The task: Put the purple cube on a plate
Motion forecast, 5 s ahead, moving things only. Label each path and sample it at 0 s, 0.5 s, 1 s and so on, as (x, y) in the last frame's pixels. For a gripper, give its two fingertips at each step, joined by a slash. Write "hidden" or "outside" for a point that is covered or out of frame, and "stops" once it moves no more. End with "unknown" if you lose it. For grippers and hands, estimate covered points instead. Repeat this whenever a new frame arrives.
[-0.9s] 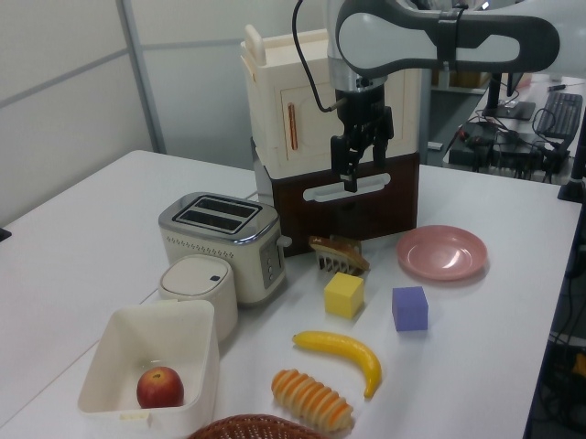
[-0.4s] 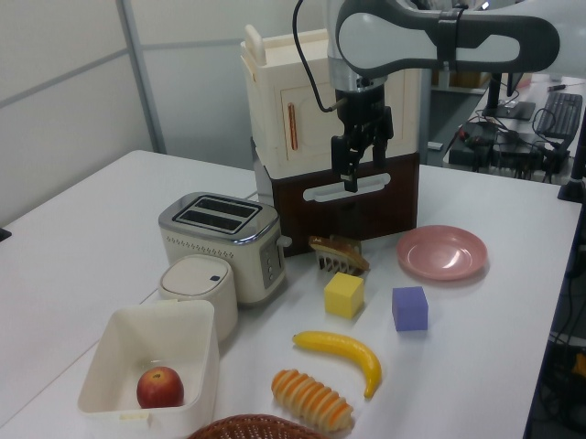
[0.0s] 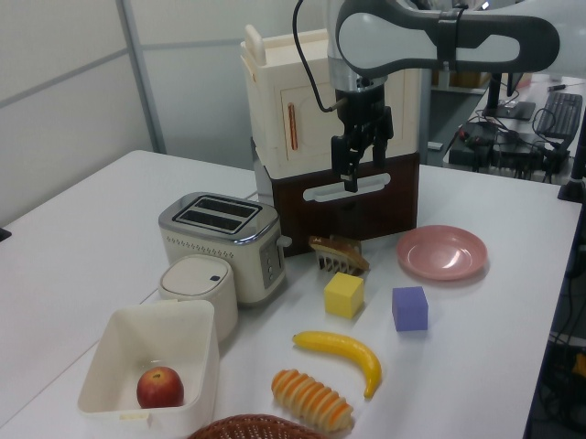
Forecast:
gripper: (379, 167)/(353, 190) (379, 167)/(353, 190) (379, 167)/(353, 190) (379, 167)/(353, 190) (379, 167)/(353, 190) (389, 195)/(365, 219) (420, 241)/(396, 265) (428, 255)/(407, 282) (428, 260)/(408, 288) (421, 266)/(402, 296) (424, 280)/(408, 312)

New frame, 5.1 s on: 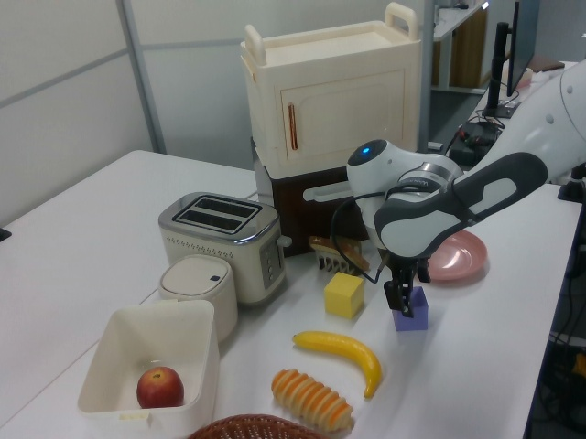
purple cube: (410, 309) (410, 308) (409, 305) (412, 284) (432, 249) (456, 231) (449, 231) (444, 237) (438, 239) stops
gripper: (425, 282)/(410, 314) (422, 280)/(408, 313) (423, 291)/(413, 317) (424, 284)/(414, 304) (446, 240)/(432, 258) (475, 223)/(457, 238) (466, 226)/(448, 240) (464, 226)/(439, 247) (447, 227)/(421, 250) (404, 199)/(374, 224) (363, 185)/(329, 206)

